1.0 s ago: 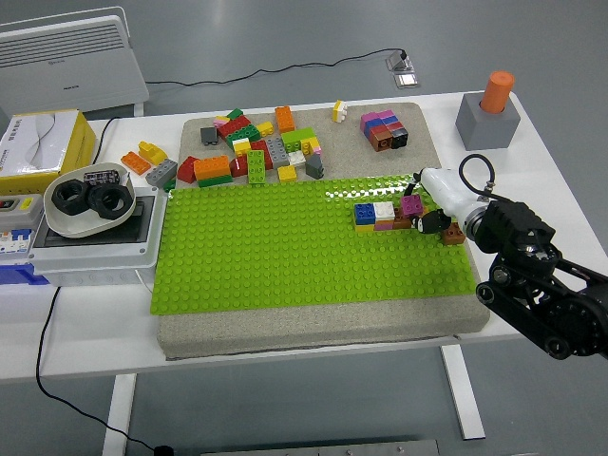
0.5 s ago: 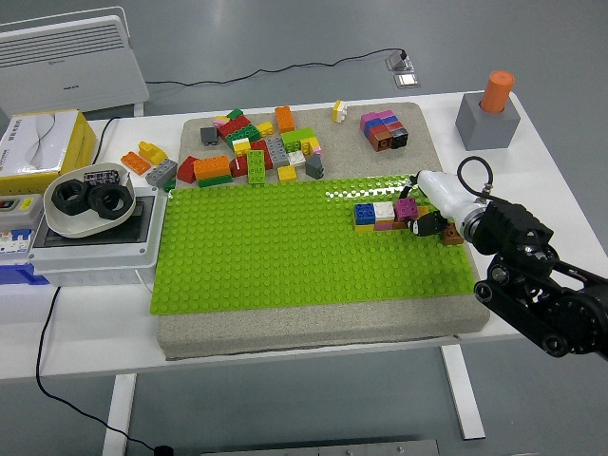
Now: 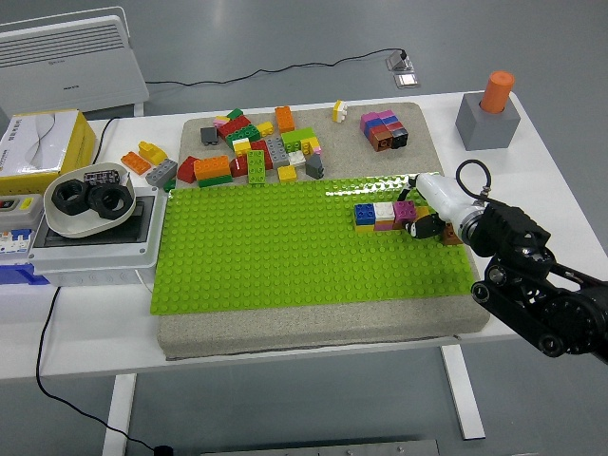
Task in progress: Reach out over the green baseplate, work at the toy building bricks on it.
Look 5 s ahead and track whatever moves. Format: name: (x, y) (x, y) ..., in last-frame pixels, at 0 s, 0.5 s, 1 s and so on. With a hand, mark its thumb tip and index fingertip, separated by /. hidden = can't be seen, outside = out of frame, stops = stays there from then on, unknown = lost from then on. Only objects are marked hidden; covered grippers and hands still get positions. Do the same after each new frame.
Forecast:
white and black robot hand: (404, 223)/(398, 200) (403, 223)/(397, 200) (403, 222)/(396, 200) (403, 222)/(396, 199) (402, 222)/(395, 199) (400, 223)/(393, 196) (399, 217)/(393, 192) (389, 229)/(399, 185) (385, 231)/(403, 196) (382, 235)/(403, 202) (382, 237)/(402, 206)

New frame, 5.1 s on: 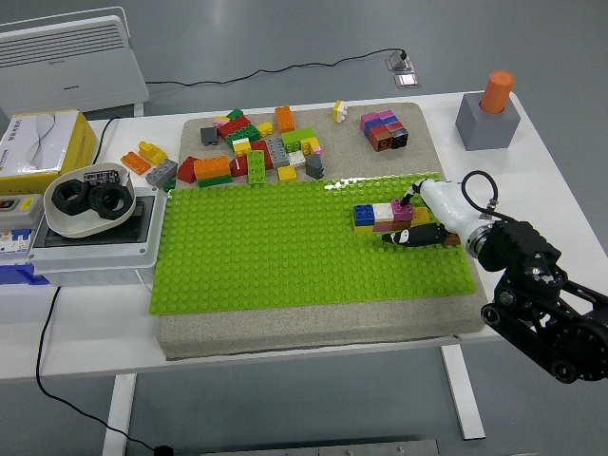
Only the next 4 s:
white and black robot hand: (382, 237)/(402, 206) (380, 240)/(401, 208) (380, 241)/(400, 209) (380, 234)/(400, 202) (386, 215)/(407, 185) (422, 183)/(447, 157) (475, 178)/(498, 150) (530, 186)/(537, 158) (550, 190)/(547, 164)

